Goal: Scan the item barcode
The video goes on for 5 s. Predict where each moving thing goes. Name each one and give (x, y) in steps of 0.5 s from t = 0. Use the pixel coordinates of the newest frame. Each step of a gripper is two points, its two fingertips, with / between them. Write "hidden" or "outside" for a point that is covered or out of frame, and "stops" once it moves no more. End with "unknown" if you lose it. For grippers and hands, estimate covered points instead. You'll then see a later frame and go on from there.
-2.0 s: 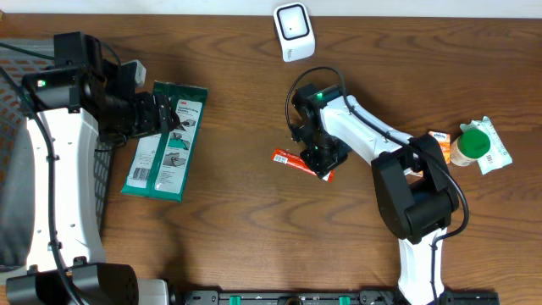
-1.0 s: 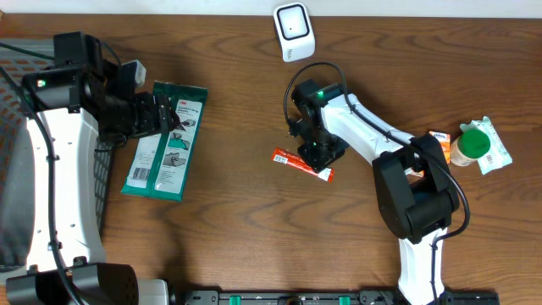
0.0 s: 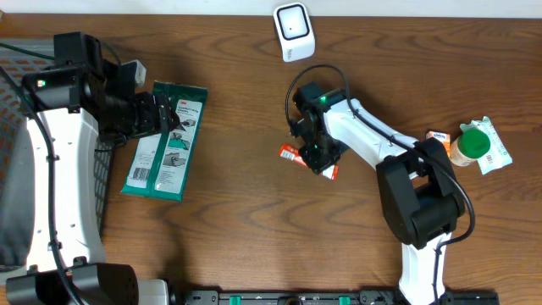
red coffee stick sachet: (308, 161) hidden (347, 137) (346, 149) (353, 150) (368, 151) (358, 161) (331, 150) hidden (329, 150) (329, 150)
robot's right gripper: (321, 166)/(321, 166) (338, 139)/(338, 139) (356, 146)/(356, 146) (357, 161)/(357, 161) (367, 160)/(367, 160) (378, 161)/(378, 161) (360, 173)/(360, 173) (326, 174)/(337, 158) (307, 171)/(323, 151) (303, 159)/(328, 150) (333, 153)/(349, 153)

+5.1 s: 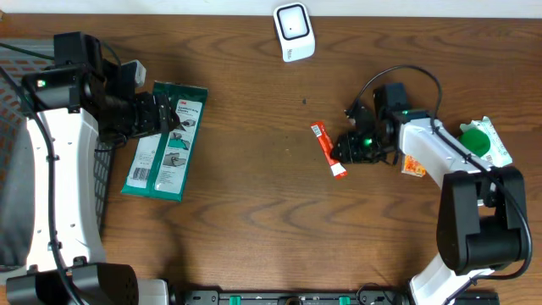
red coffee stick sachet: (329, 150) (331, 154) hidden (345, 160) (345, 160) (343, 162) hidden hidden (353, 164) (350, 163) (348, 161)
robot's right gripper: (332, 155)/(345, 155) (336, 161)/(336, 161) (370, 136)/(370, 136) (353, 159)/(373, 152) (361, 167)/(375, 165) (350, 172)/(350, 172) (367, 154)/(367, 154) (353, 169)/(374, 158) (371, 172)/(386, 171) (362, 168)/(369, 167) (353, 175)/(360, 173)

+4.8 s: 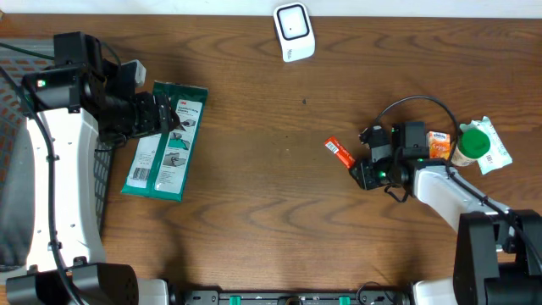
red coffee stick sachet: (348, 161) hidden hidden (334, 161) (302, 162) (298, 161) (298, 161) (298, 161) (297, 157) (323, 133) (325, 107)
robot's right gripper: (350, 174)/(363, 171) (357, 175)/(357, 175) (366, 159)/(366, 159) (337, 174)/(337, 174) (304, 177)/(304, 177) (293, 176)/(298, 160) (271, 180)/(285, 162) (296, 173)/(310, 165) (303, 174)/(303, 174) (326, 145)/(326, 145) (329, 129)/(329, 129)

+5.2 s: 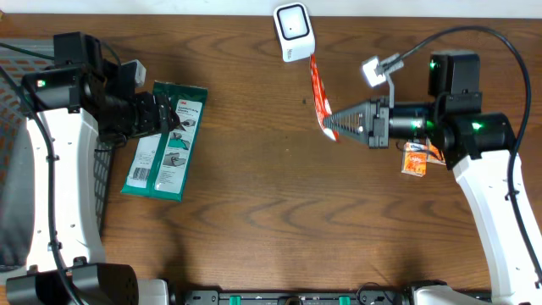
red coffee stick sachet: (323, 99) (321, 42) (308, 13) (294, 23) (296, 23) (299, 34) (324, 46) (357, 91) (414, 152) (434, 183) (435, 188)
robot's right gripper: (325, 118)/(325, 118) (320, 55)/(320, 55) (304, 31)/(304, 31) (299, 46)/(299, 46) (301, 46)/(301, 46) (301, 57)/(301, 57) (339, 58)/(339, 58) (366, 118)/(366, 118) (432, 175)/(432, 175) (415, 174)/(457, 178) (355, 163)/(393, 171)

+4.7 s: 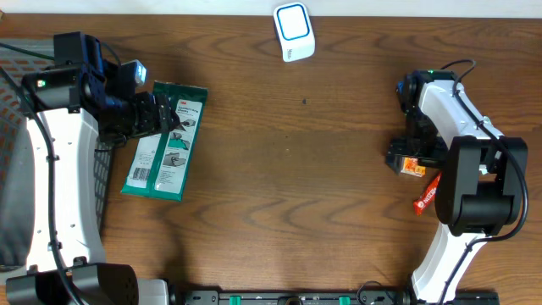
green and white 3M package: (165, 141) (165, 141) (165, 141) (162, 139) (159, 138) (152, 137) (149, 135) (148, 136) (146, 137) (164, 146) (165, 157)
robot's right gripper: (397, 173)/(438, 180) (316, 149)/(350, 154) (224, 140)/(253, 141) (175, 172)/(202, 165) (168, 161)/(184, 159) (154, 169)/(171, 163) (149, 169)/(167, 162) (153, 162)/(167, 159) (159, 165)/(160, 165) (192, 162)/(192, 162) (181, 191)/(185, 190)

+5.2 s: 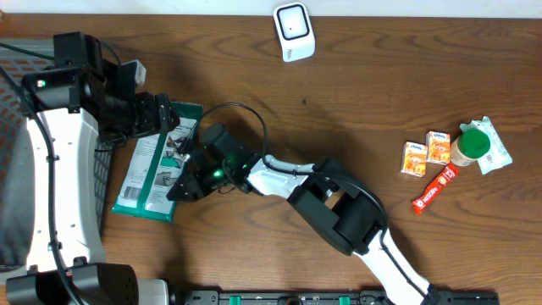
green and white 3M package: (158, 160) (149, 149) (145, 147) (139, 141) (141, 144) (208, 149) (236, 166) (239, 190) (241, 213) (227, 241) (214, 255)
robot's right gripper: (168, 196)/(176, 192) (160, 173)/(170, 172) (153, 172)/(163, 173) (150, 163)/(158, 164) (157, 171)/(157, 171) (240, 166)/(240, 166) (265, 169)/(265, 169) (253, 179)/(253, 179) (287, 217)/(287, 217) (269, 257)/(267, 247) (253, 255)/(253, 250)

